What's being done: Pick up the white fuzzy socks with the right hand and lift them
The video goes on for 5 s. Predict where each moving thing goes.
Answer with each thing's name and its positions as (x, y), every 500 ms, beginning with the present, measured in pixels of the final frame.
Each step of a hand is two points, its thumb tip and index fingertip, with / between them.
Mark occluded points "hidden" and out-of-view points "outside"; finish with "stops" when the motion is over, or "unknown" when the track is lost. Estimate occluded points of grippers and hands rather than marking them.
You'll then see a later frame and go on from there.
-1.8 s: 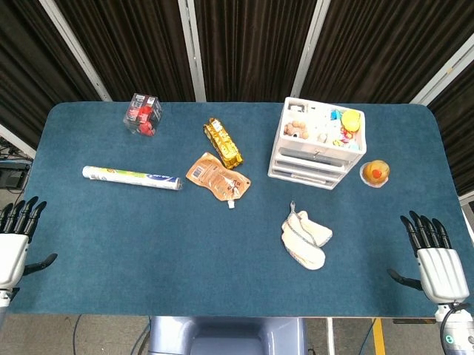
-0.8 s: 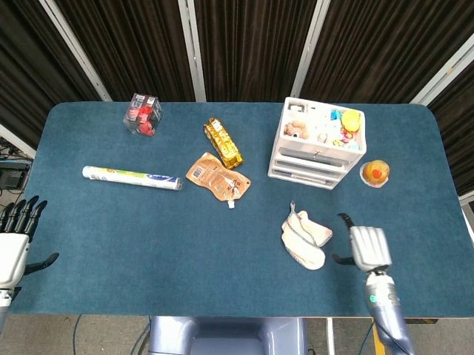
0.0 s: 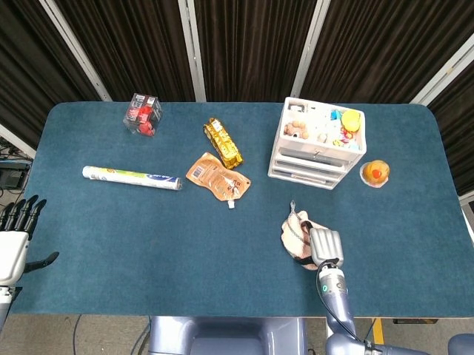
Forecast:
white fuzzy socks: (304, 239) (298, 243) (292, 220) (298, 200) (308, 188) (311, 184) (310, 187) (311, 189) (311, 186) (308, 184) (306, 186)
right robot hand: (294, 259)/(302, 224) (293, 251)/(297, 229) (293, 234)/(298, 207) (300, 216)/(307, 189) (310, 204)/(318, 177) (312, 199)/(321, 174) (312, 202)/(321, 176) (313, 203)/(322, 177) (313, 200)/(322, 175) (310, 199)/(319, 174) (307, 200)/(316, 174)

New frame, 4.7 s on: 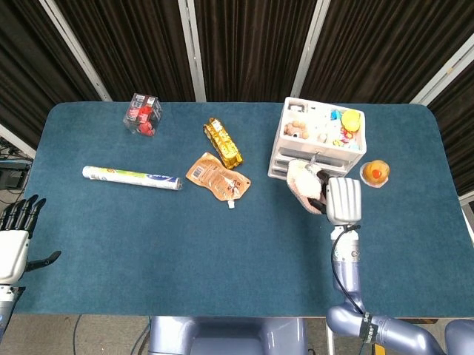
white fuzzy socks: (306, 185) (305, 186) (302, 189) (300, 196) (304, 189) (308, 184) (310, 185) (311, 183) (315, 190) (308, 207) (303, 226)
right robot hand: (308, 200)/(317, 174) (307, 200)/(315, 175) (304, 204)/(312, 178) (302, 209)/(308, 184) (306, 203)/(314, 178) (311, 197)/(320, 172) (313, 198)/(321, 174) (315, 196)/(324, 172) (319, 202)/(327, 178) (314, 220)/(319, 194) (319, 247)/(322, 210)

